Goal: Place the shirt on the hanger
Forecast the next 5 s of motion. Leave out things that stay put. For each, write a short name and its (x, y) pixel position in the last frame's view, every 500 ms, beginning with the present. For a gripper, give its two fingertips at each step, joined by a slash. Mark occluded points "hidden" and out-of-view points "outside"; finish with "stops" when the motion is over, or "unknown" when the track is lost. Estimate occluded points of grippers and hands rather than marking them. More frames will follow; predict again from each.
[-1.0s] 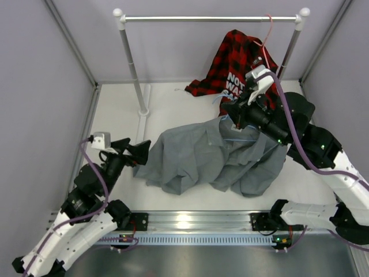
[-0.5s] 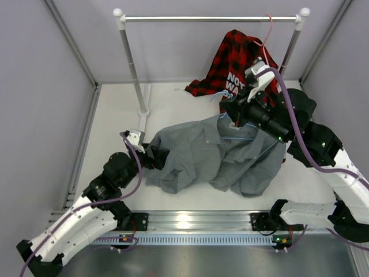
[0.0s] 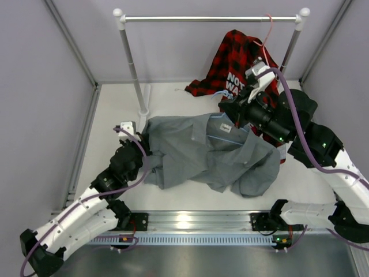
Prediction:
gray button-up shirt: (210, 152) (205, 151) (204, 153) (205, 157) (205, 162) (204, 164) (202, 166) (201, 168) (201, 168) (205, 142) (214, 115)
light blue hanger: (225, 126) (220, 125) (227, 126) (228, 130) (227, 137) (224, 141) (218, 147) (215, 149) (216, 147) (226, 111) (232, 72)
robot's left gripper: (147, 134)/(147, 134) (139, 131)/(139, 131) (119, 128)/(140, 123) (170, 95)/(184, 119) (206, 124)/(202, 143) (207, 134)/(207, 135) (202, 140)/(202, 140) (201, 143)/(200, 144) (200, 142)/(200, 142) (180, 95)/(194, 112) (99, 117)/(124, 119)
robot's right gripper: (220, 103)/(220, 103) (223, 105)/(223, 105) (218, 103)/(218, 103) (219, 107)/(219, 107) (216, 117)/(216, 117) (210, 121)/(215, 115) (266, 163)/(277, 147) (243, 176)/(248, 162) (228, 166)/(229, 163) (237, 143)/(237, 143) (237, 76)/(237, 76)

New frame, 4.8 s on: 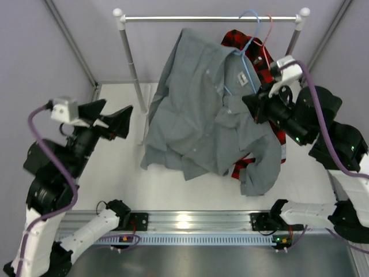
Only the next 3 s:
gray button-up shirt: (212, 113) (217, 121) (215, 116) (210, 120) (207, 124) stops
light blue hanger: (236, 70) (224, 76) (210, 57) (205, 56) (202, 55) stops
robot's left gripper: (107, 99)/(132, 104) (109, 141)/(133, 142) (87, 147)/(110, 138) (86, 148)/(108, 139) (97, 144)/(119, 137) (104, 145)/(126, 140) (105, 147)/(127, 143)
robot's right gripper: (244, 96)/(244, 96) (225, 101)/(225, 100) (206, 78)/(206, 78) (194, 74)/(194, 74) (186, 81)/(209, 82) (250, 123)/(274, 120) (273, 140)/(300, 141)

